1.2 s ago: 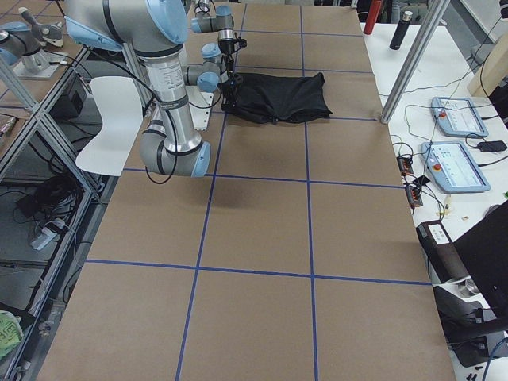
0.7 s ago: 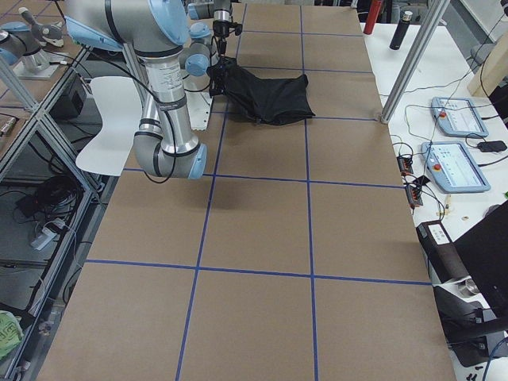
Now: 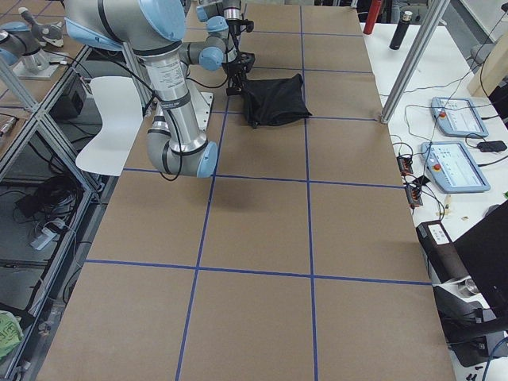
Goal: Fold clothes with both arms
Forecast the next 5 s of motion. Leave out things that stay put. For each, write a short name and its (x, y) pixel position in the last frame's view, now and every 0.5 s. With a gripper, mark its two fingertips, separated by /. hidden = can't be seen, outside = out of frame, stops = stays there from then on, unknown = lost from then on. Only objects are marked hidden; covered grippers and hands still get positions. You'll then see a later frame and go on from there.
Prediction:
black garment: (270, 97) (276, 97) (281, 96) (286, 97) (289, 98) stops
robot's left gripper: (240, 67)/(240, 67) (263, 71)/(263, 71) (286, 70)/(286, 70) (302, 73)/(302, 74) (304, 68)/(305, 70) (302, 61)/(302, 64) (302, 41)/(297, 49) (299, 20)/(292, 26) (289, 13)/(285, 18) (286, 4)/(281, 10) outside/(279, 0)
robot's right gripper: (248, 94)/(247, 95) (268, 96)/(268, 97) (285, 98)/(285, 99) (299, 102)/(299, 103) (311, 104)/(308, 111) (313, 102)/(308, 114) (298, 133)/(298, 148) (289, 180)/(295, 199) (274, 220)/(283, 244) (255, 245)/(259, 273) (255, 246)/(256, 274)

